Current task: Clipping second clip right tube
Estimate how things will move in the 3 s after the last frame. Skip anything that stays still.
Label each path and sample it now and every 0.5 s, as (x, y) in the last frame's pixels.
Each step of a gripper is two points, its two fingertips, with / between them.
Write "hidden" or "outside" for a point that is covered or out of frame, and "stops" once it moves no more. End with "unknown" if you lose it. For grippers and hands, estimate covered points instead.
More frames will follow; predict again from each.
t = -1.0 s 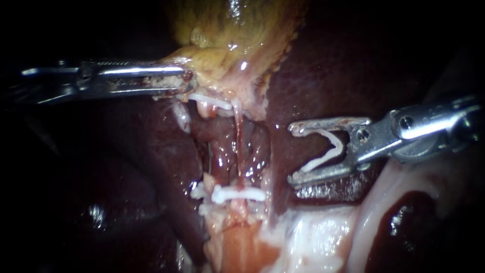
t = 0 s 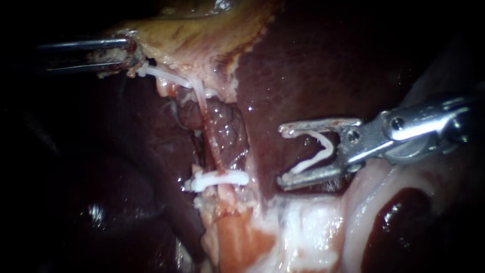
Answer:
white surgical clip: (312, 151) (273, 153) (229, 157) (215, 177) (214, 187) stops
right gripper: (280, 130)/(279, 182) (243, 134)/(237, 182) (201, 141)/(189, 186) (184, 162)/(181, 206) (179, 176)/(178, 212) (177, 187)/(178, 206) (177, 193)/(178, 204)

